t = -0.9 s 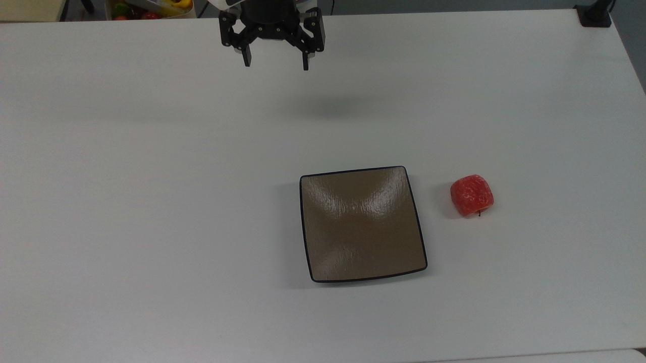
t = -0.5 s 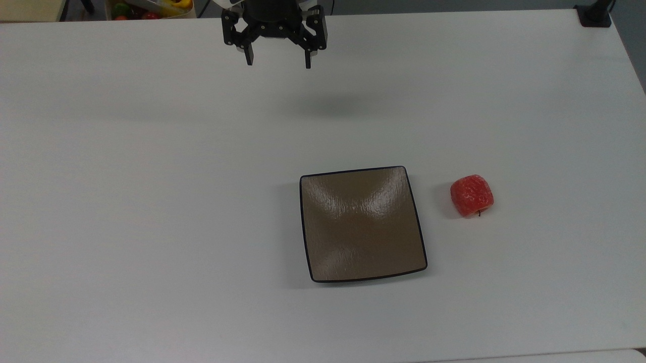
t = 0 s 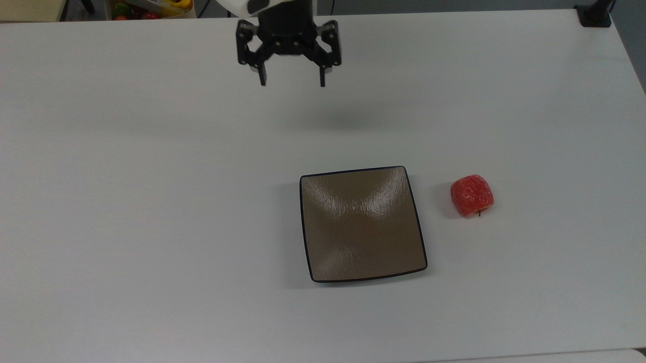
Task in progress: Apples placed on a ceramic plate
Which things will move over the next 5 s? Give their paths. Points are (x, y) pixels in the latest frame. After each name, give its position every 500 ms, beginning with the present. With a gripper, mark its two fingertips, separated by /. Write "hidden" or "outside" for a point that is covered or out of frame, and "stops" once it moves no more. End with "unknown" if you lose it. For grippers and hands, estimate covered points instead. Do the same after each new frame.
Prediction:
red apple: (471, 196) (471, 196) (471, 196) (471, 196) (471, 196) (474, 198) (476, 202) (429, 215) (376, 224) (368, 215) (342, 227)
gripper: (266, 80)/(319, 81) (344, 118)/(397, 110) (424, 163)/(474, 153) (456, 187)/(502, 176) (455, 200)/(499, 190) (459, 205)/(490, 199) (460, 208)/(494, 202) (416, 220)/(453, 217) (396, 222)/(443, 220) (395, 222)/(442, 220) (353, 187)/(402, 188)

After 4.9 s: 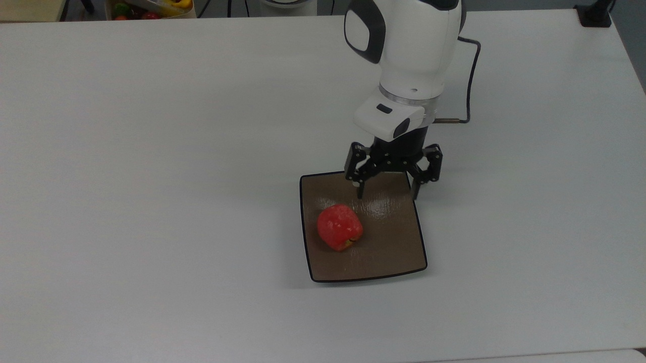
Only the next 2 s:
gripper: (362, 195)/(411, 197) (317, 146)/(364, 148) (291, 95)/(341, 96) (275, 45)/(330, 46) (264, 63)/(316, 65)

